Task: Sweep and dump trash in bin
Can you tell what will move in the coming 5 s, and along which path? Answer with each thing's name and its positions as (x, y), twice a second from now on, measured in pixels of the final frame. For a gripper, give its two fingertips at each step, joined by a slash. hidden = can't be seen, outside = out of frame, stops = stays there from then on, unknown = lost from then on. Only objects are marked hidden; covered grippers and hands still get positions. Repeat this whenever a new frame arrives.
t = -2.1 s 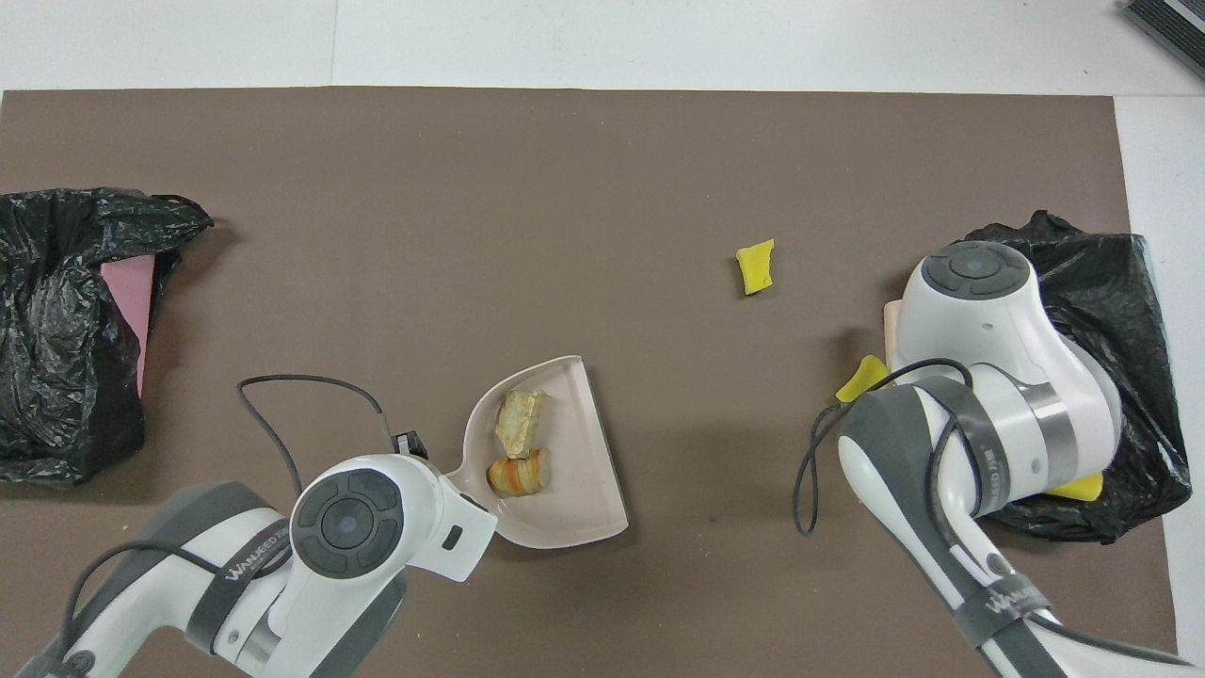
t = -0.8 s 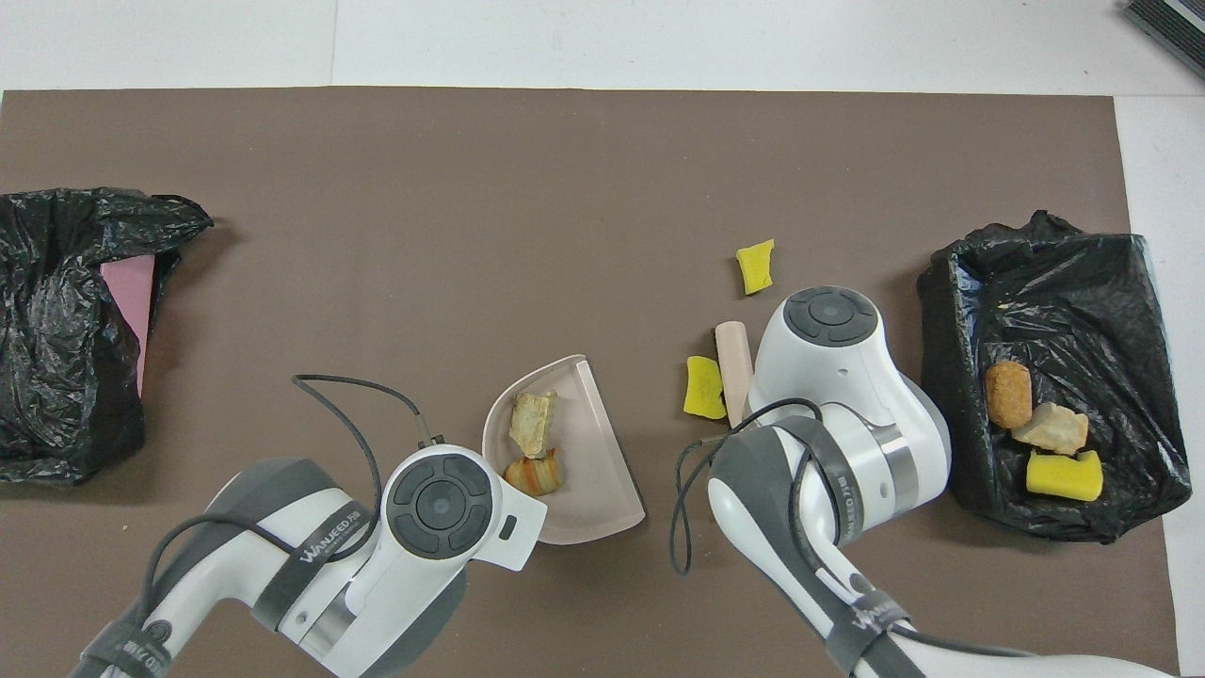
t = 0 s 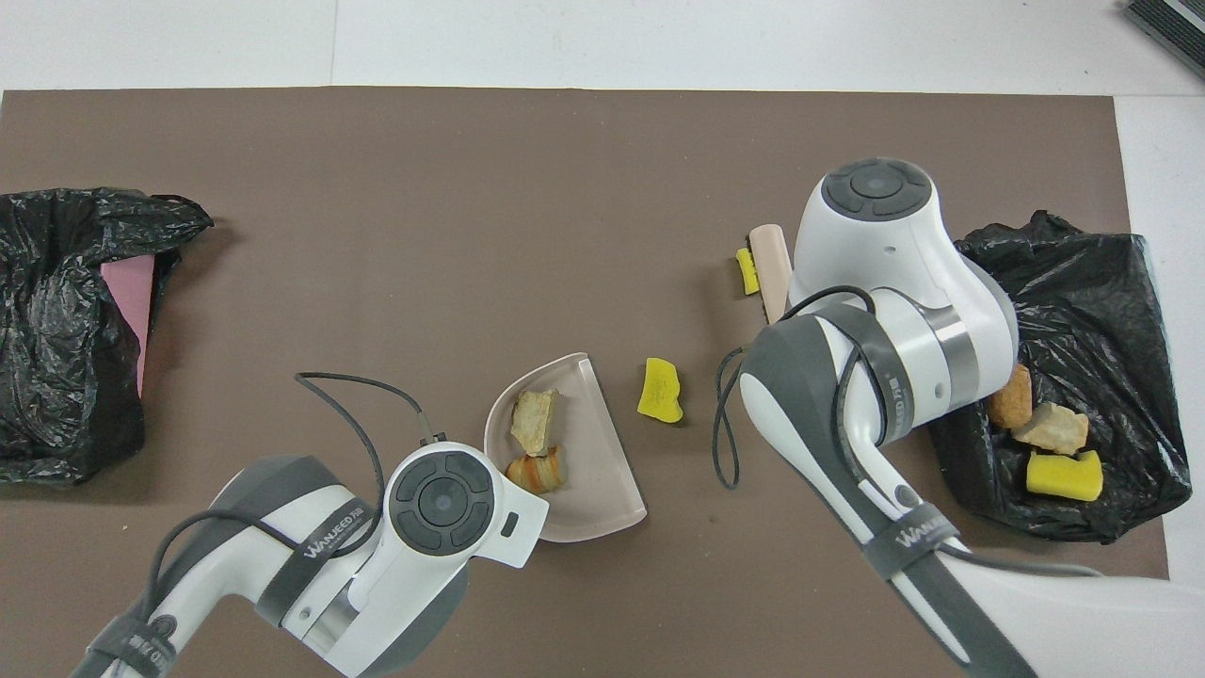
beige dustpan: (542, 456) (544, 448) (566, 443) (585, 439) (586, 439) (589, 428) (553, 401) (474, 357) (355, 319) (180, 322) (29, 343)
beige hand brush: (789, 322) (831, 285) (790, 297) (728, 355) (663, 446) (709, 422) (722, 429) (712, 458) (640, 495) (584, 552) (585, 574)
yellow sponge piece: (659, 390) (659, 390) (659, 390) (666, 384) hidden (636, 471) (602, 449) (522, 412) (407, 383) (227, 390) (33, 416)
yellow sponge piece: (755, 266) (755, 266) (746, 275) (683, 325) (621, 414) (638, 410) (608, 388) (533, 354) (426, 321) (258, 330) (59, 350)
pale bread chunk: (533, 420) (531, 414) (551, 407) (571, 405) (572, 405) (578, 395) (547, 368) (474, 321) (365, 278) (201, 277) (6, 295)
orange striped pastry piece: (535, 471) (538, 463) (560, 456) (583, 452) (585, 452) (584, 445) (548, 420) (467, 376) (355, 339) (186, 337) (3, 359)
robot's left gripper: (459, 505)/(451, 482) (463, 503)/(454, 481) (486, 499)/(476, 477) (509, 496)/(499, 474) (511, 497)/(500, 475) (514, 484)/(505, 462) (487, 457)/(479, 435) (381, 395)/(376, 371) (249, 345)/(247, 318) (57, 335)/(59, 307) outside
robot's right gripper: (818, 403)/(797, 407) (863, 353)/(844, 358) (819, 360)/(801, 365) (756, 421)/(738, 426) (708, 523)/(690, 531) (747, 504)/(727, 510) (759, 515)/(737, 520) (747, 548)/(725, 550) (662, 589)/(640, 590) (608, 643)/(586, 645) (600, 660)/(579, 661)

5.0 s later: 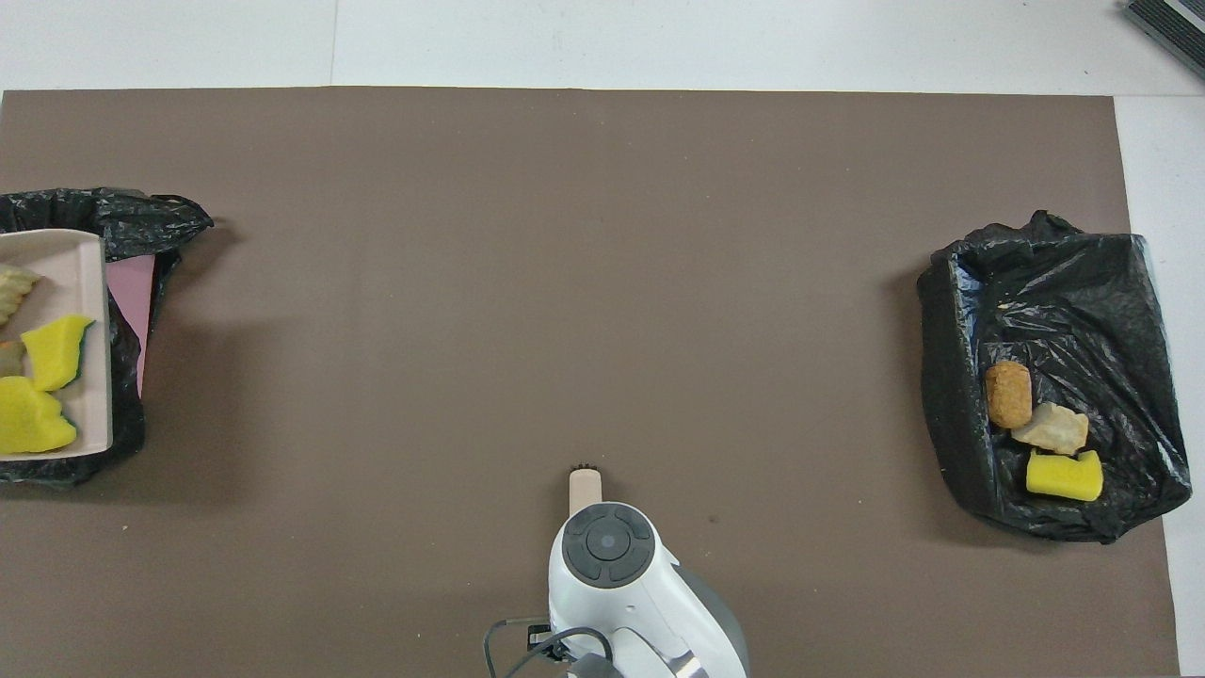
beige dustpan: (26, 343) hidden hidden hidden (23, 333) (140, 335) (342, 338) (499, 332) (585, 328) (612, 331) (616, 331)
yellow sponge piece: (30, 416) hidden (11, 390) (9, 393) hidden hidden hidden (8, 394) stops
pale bread chunk: (4, 296) hidden (2, 345) hidden hidden hidden hidden hidden hidden hidden hidden
orange striped pastry piece: (0, 360) hidden (64, 283) (61, 285) hidden hidden hidden (60, 286) stops
robot's left gripper: outside outside outside outside outside outside (229, 399)/(216, 373) (451, 415)/(428, 402) (580, 417)/(555, 413) (625, 392)/(579, 389) (544, 307)/(469, 315)
robot's right gripper: (600, 660)/(579, 661) (604, 661)/(584, 662) (603, 661)/(583, 662) (608, 646)/(566, 647) (666, 512)/(596, 505) (800, 386)/(724, 365) (1000, 320)/(904, 297) (1109, 325)/(997, 305) (1144, 343)/(1027, 322) (1145, 364)/(1028, 345) (1149, 366)/(1032, 347)

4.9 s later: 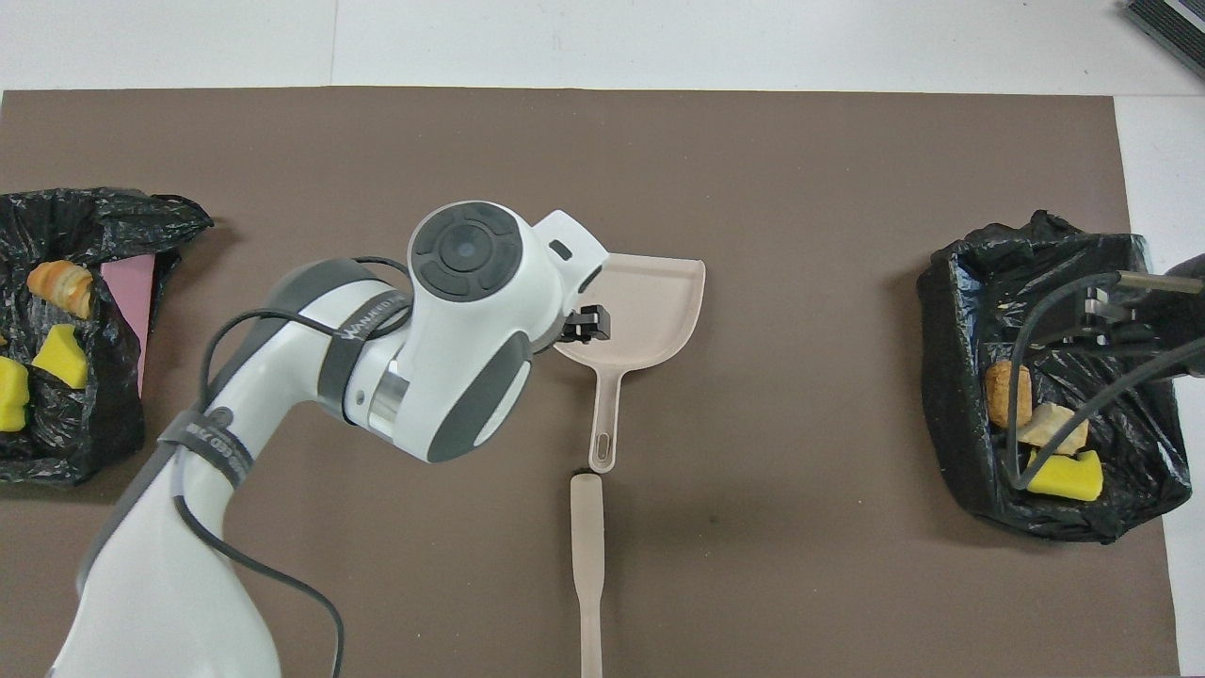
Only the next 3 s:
robot's left gripper: (585, 335)/(510, 337) (445, 259)/(368, 266) (283, 225)/(199, 218) (154, 264)/(56, 260) (91, 321)/outside (93, 325)/outside (102, 334)/outside

